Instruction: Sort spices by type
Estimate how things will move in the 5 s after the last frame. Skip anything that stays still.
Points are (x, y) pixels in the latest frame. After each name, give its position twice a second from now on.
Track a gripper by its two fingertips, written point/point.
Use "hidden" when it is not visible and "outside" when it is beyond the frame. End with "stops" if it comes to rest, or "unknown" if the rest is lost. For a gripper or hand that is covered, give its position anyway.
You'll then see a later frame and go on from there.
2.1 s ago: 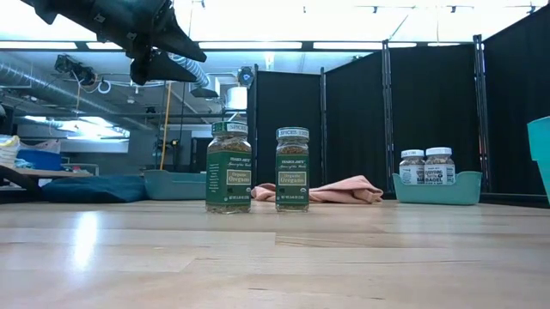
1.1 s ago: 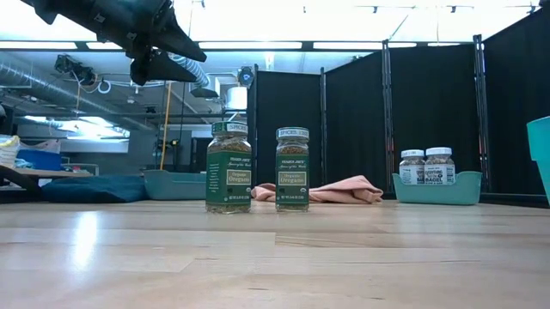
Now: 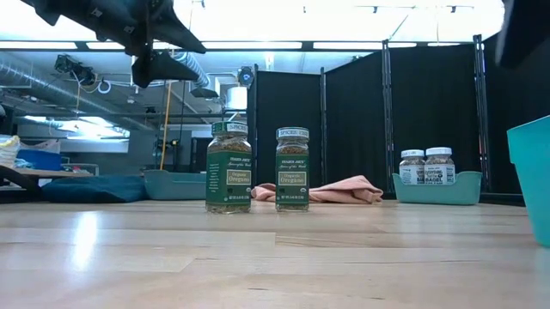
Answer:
green-labelled oregano jar: (292, 169) (292, 169) (292, 169) (292, 169) (292, 169) (292, 169) (292, 169) (292, 169) (293, 169) (294, 170) (277, 146)
robot's left gripper: (199, 77)/(206, 51) (202, 38)/(201, 1) (148, 35)/(150, 5) (129, 47)/(129, 16) (128, 57)/(124, 25) (127, 62)/(123, 30) (126, 64)/(122, 32) (125, 67)/(121, 37) stops
robot's right gripper: outside/(511, 83) (443, 11)/(426, 39) outside/(368, 1) outside outside/(260, 19) (269, 78)/(293, 95) (276, 83)/(287, 97) (277, 117)/(285, 125) (283, 140)/(289, 145) (288, 143)/(292, 146) (273, 124)/(280, 128)

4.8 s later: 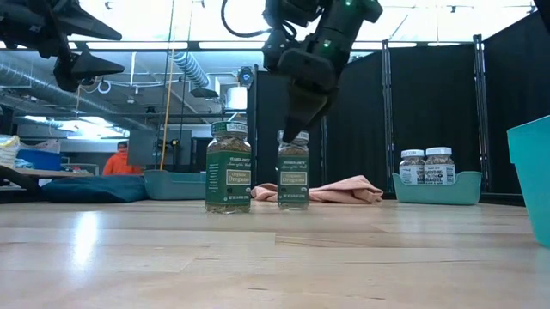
green-labelled oregano jar: (293, 170) (253, 111) (235, 111) (217, 111) (199, 111) (198, 111) (197, 112) (193, 111) (191, 111) (200, 113) (205, 113)
robot's left gripper: (124, 70)/(121, 39) (124, 70)/(122, 40) (124, 71)/(122, 40) (124, 72)/(123, 42) (124, 72)/(122, 41) (126, 70)/(131, 46) (160, 80)/(164, 74) (169, 82)/(168, 70) (177, 91)/(173, 77) (191, 98)/(185, 85) (198, 107)/(193, 94)
robot's right gripper: (286, 142)/(291, 144) (251, 84)/(261, 89) (238, 51)/(249, 58) (215, 60)/(227, 69) (202, 85)/(214, 92) (201, 80)/(212, 87) (199, 85)/(210, 92) (193, 80)/(204, 87) stops

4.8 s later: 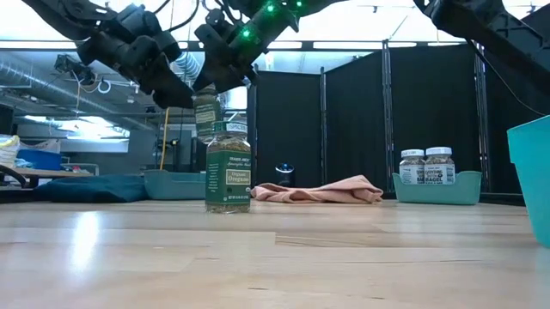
green-labelled oregano jar: (208, 114) (201, 111) (196, 106) (192, 103) (192, 106) (190, 119) (178, 133) (166, 147) (164, 156) (161, 165) (160, 170)
robot's left gripper: (199, 106)/(193, 93) (195, 107)/(191, 96) (197, 102)/(191, 88) (202, 101)/(197, 88) (204, 104)/(201, 94) (195, 116)/(201, 112) (176, 128)/(186, 124) (167, 140)/(177, 137) (164, 159)/(174, 157) (164, 170)/(175, 168) (162, 171)/(178, 167)
robot's right gripper: (195, 84)/(205, 91) (192, 80)/(202, 87) (189, 75)/(199, 82) (186, 71)/(197, 79) (186, 71)/(199, 80) (211, 43)/(224, 52) (223, 14)/(235, 25) (223, 14)/(235, 25) (222, 12)/(233, 23) stops

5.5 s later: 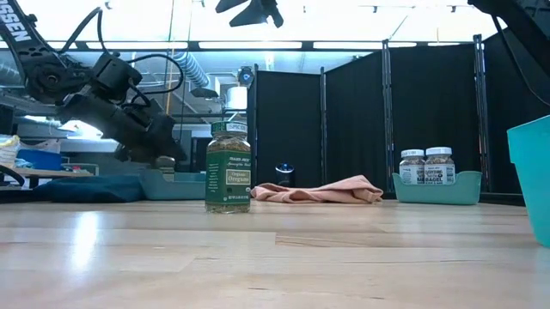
robot's left gripper: (171, 162)/(187, 157) (179, 147)/(194, 141) (188, 83)/(199, 72) (178, 3)/outside (164, 6)/outside (163, 10)/outside (162, 16)/outside stops
robot's right gripper: (218, 9)/(230, 23) (218, 9)/(230, 23) outside outside/(279, 7) (240, 37)/(243, 50) (227, 55)/(233, 66) (234, 97)/(241, 102) (243, 126)/(252, 131) (247, 145)/(255, 148) (245, 146)/(253, 147) (229, 188)/(238, 182)

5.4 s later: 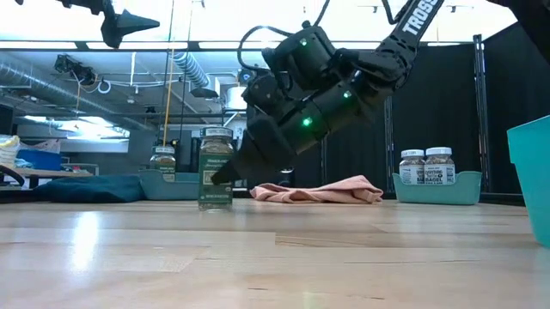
green-labelled oregano jar: (216, 169) (217, 169) (217, 169) (214, 169) (216, 169) (216, 170) (219, 170) (223, 149) (224, 139) (217, 130) (216, 128)
robot's left gripper: (161, 24)/outside (161, 24)/outside (161, 24)/outside (161, 24)/outside (161, 24)/outside (160, 26)/outside (161, 33)/(160, 1) (169, 44)/(168, 12) (184, 54)/(174, 20) (199, 60)/(188, 32) (196, 79)/(181, 54)
robot's right gripper: (212, 179)/(223, 175) (211, 172)/(221, 169) (212, 172)/(221, 169) (213, 170)/(219, 169) (213, 170)/(221, 169) (201, 188)/(214, 186) (197, 183)/(206, 182) (199, 174)/(210, 176) (203, 151)/(214, 155) (192, 129)/(204, 134) (196, 141)/(207, 145)

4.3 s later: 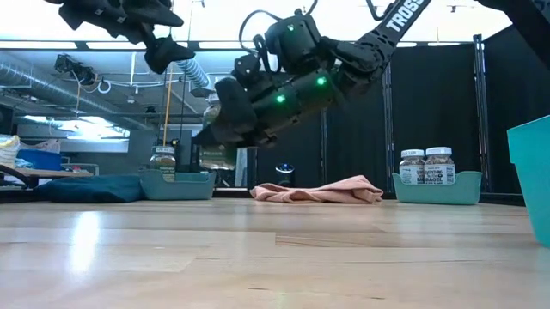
robot's left gripper: (194, 55)/(183, 24) (197, 77)/(185, 48) (209, 87)/(193, 66) (216, 100)/(201, 82) (220, 107)/(206, 92) (224, 98)/(210, 82) (222, 97)/(205, 79) (223, 109)/(206, 94) (223, 110)/(206, 96) (225, 108)/(211, 97) (224, 113)/(213, 103)

